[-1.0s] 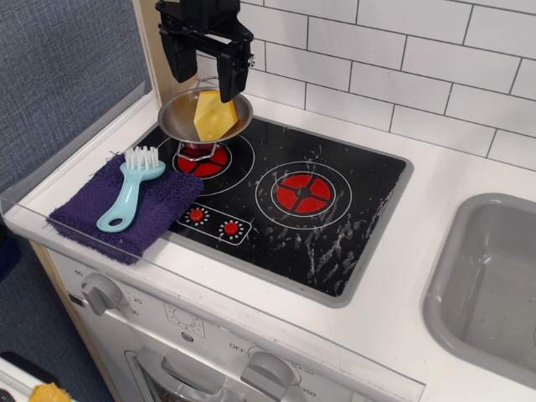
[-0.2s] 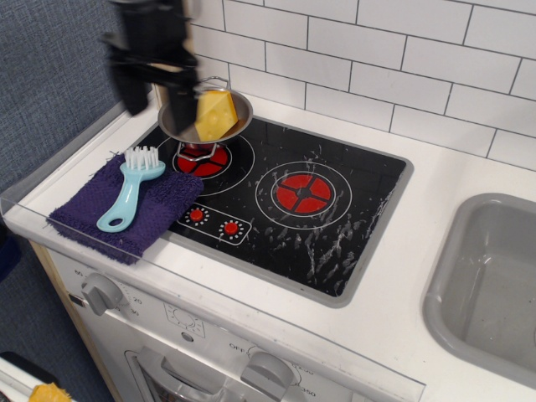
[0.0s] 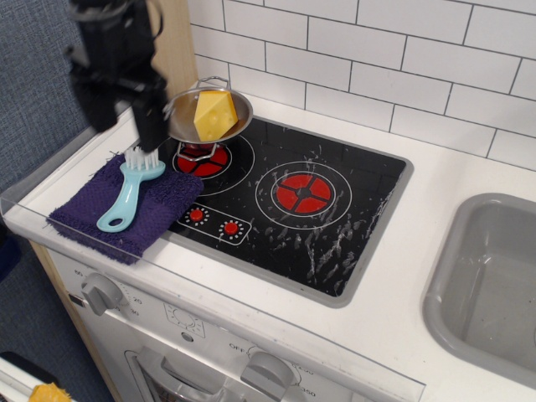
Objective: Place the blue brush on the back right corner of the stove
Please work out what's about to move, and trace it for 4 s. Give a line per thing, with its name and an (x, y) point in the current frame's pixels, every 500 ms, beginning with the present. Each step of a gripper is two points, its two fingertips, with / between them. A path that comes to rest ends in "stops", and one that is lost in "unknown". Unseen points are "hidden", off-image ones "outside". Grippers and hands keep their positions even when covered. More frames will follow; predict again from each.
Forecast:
light blue brush: (131, 188) (131, 188) (131, 188) (142, 173) (217, 127) (282, 146) (347, 164) stops
black robot gripper: (103, 131)/(149, 152) (84, 179)/(137, 195) (104, 197)/(145, 208) (127, 185)/(152, 193) (203, 138)/(229, 147) (265, 157)/(294, 166) (327, 177)/(358, 186) (310, 147)/(353, 161) (293, 116)/(348, 136)

